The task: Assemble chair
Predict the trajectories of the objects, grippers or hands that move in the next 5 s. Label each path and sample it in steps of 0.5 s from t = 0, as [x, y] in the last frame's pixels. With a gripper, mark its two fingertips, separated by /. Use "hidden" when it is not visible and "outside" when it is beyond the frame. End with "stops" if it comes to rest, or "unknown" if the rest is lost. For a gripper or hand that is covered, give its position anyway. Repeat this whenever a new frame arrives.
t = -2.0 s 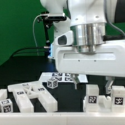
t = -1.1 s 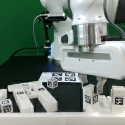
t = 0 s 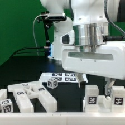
white chair leg: [92, 99] [92, 99] [91, 99] [91, 99] [92, 99] [91, 99] [91, 99] [91, 99] [91, 99] [89, 98] [89, 98]
gripper: [85, 88]/[104, 93] [80, 91]/[105, 92] [87, 91]/[97, 92] [92, 89]/[95, 92] [93, 89]/[94, 92] [85, 88]/[102, 93] [81, 91]/[104, 93] [88, 91]/[97, 93] [94, 90]/[96, 93] [93, 90]/[92, 94] [93, 78]/[91, 85]

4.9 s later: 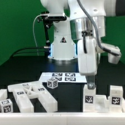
white chair leg: [89, 98] [89, 98] [89, 98] [89, 98] [89, 98] [89, 98] [89, 98] [89, 98] [89, 98] [89, 98] [81, 86]
white chair seat: [102, 105] [102, 105] [102, 105] [102, 105] [102, 105] [102, 105] [102, 105] [102, 105] [102, 105] [102, 105] [94, 93]
gripper: [94, 81]/[92, 88] [92, 80]/[92, 86] [93, 79]/[104, 83] [86, 81]/[108, 82] [83, 82]/[106, 82] [70, 83]/[92, 84] [75, 97]/[97, 98] [74, 104]/[97, 106] [81, 105]/[90, 106] [83, 105]/[84, 105] [75, 88]/[76, 88]

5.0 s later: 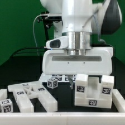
white chair leg: [81, 86] [83, 88] [80, 94] [82, 97] [85, 99] [87, 101] [90, 104] [82, 104] [82, 104] [83, 104] [84, 104]
white chair seat: [94, 93] [95, 89] [92, 89] [93, 90] [95, 92] [97, 93] [99, 95] [96, 92] stops
gripper: [75, 88]/[76, 88] [78, 83]/[79, 84] [76, 81]/[77, 81] [75, 86]/[76, 86] [83, 89]/[84, 88] [77, 89]/[78, 89] [83, 90]/[84, 90] [74, 92]/[93, 92] [74, 98]/[97, 98] [73, 102]/[96, 103] [73, 101]/[96, 102]

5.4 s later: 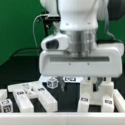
white chair backrest: [33, 96] [33, 96] [33, 96] [33, 96] [33, 96] [33, 96] [33, 96] [33, 95] [46, 72] [62, 60] [79, 58]
gripper: [67, 89]/[92, 89] [39, 83]/[64, 80] [33, 85]/[57, 82] [35, 89]/[56, 83] [31, 92]/[52, 88] [40, 99]/[59, 94] [34, 101]/[53, 97] [40, 100]/[48, 98] [43, 80]/[53, 79] [79, 59]/[89, 58] [87, 60]/[97, 60]

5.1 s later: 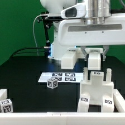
white chair leg: [84, 104] [84, 104] [84, 104] [85, 103] [85, 103] [85, 105] [79, 106] [79, 105] [79, 94] [79, 92] [79, 92]
white chair seat: [97, 92] [97, 92] [97, 92] [98, 91] [98, 92] [97, 93] [91, 93] [91, 93] [90, 90] stops
white chair backrest: [83, 57] [96, 60] [96, 63] [98, 66] [99, 70] [98, 71] [92, 72] [91, 77] [91, 76] stops
gripper: [92, 60]/[102, 60] [103, 63]/[113, 63] [102, 65]/[112, 65] [105, 69]/[115, 69] [105, 72]/[115, 72] [104, 74]/[114, 73] [99, 74]/[120, 73] [98, 73]/[121, 73] [94, 72]/[117, 72] [94, 65]/[117, 64] [92, 63]/[115, 62]

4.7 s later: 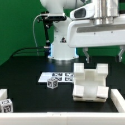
white chair leg: [79, 92] [79, 92] [79, 92] [80, 98] [81, 104] [82, 105] stops
white chair seat: [90, 90] [90, 90] [90, 90] [91, 91] [91, 92] stops
gripper: [92, 62]/[115, 61] [89, 57]/[112, 56] [83, 62]/[105, 61] [85, 70]/[108, 69] [88, 78]/[112, 78] [79, 74]/[103, 74] [74, 73]/[99, 73] [32, 84]/[57, 82] [30, 86]/[55, 84] [5, 98]/[29, 93] [0, 103]/[24, 98]

